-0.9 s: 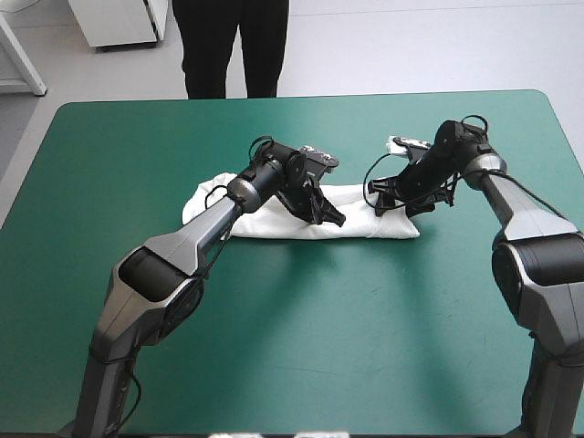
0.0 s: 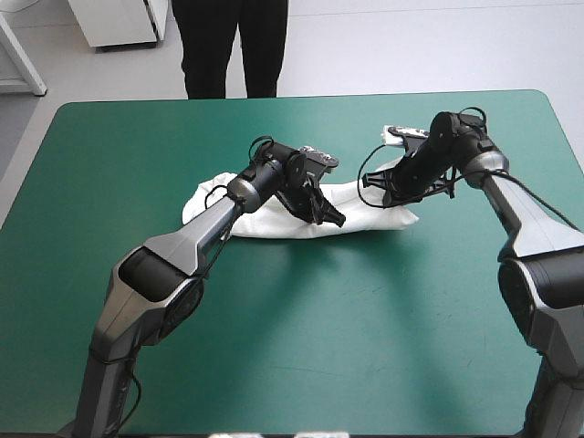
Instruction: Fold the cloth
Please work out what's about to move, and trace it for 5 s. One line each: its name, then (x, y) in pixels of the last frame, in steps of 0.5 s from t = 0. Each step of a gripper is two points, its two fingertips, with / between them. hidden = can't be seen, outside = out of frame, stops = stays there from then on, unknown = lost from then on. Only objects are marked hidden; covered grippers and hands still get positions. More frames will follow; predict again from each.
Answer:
white cloth: (300, 206) (294, 200) (284, 198) (273, 198) (255, 206) (246, 211) (246, 211) (243, 210) (243, 210) (285, 210) (364, 213)
left gripper: (317, 224)/(320, 223) (309, 227)/(313, 226) (235, 244)/(239, 244) (173, 259)/(177, 261) (179, 267)/(183, 269) (186, 273)/(189, 275) (189, 274)/(192, 276) (190, 275)/(193, 276) (190, 275)/(193, 276) (193, 276)/(197, 278) (195, 277)/(199, 279)
right gripper: (384, 205)/(387, 202) (365, 194)/(368, 190) (339, 191)/(342, 187) (308, 190)/(311, 186) (254, 200)/(258, 195) (238, 198)/(247, 190) (274, 214)/(282, 203) (284, 227)/(293, 214) (288, 231)/(294, 223) (334, 231)/(337, 226) (413, 242)/(416, 237)

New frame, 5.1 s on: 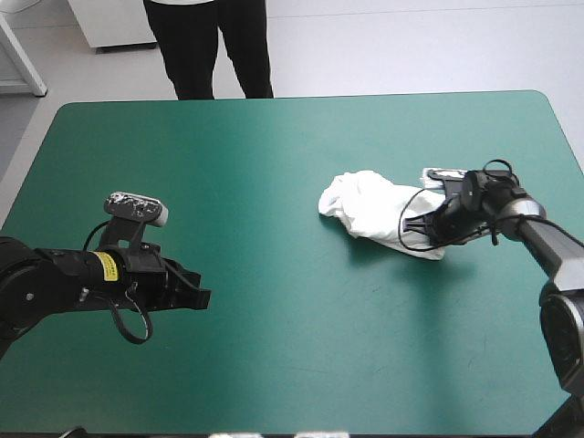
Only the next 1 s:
white cloth: (382, 214) (470, 228) (498, 235)
right gripper: (432, 245)/(434, 241) (521, 270)/(523, 265) (548, 276)/(551, 271)

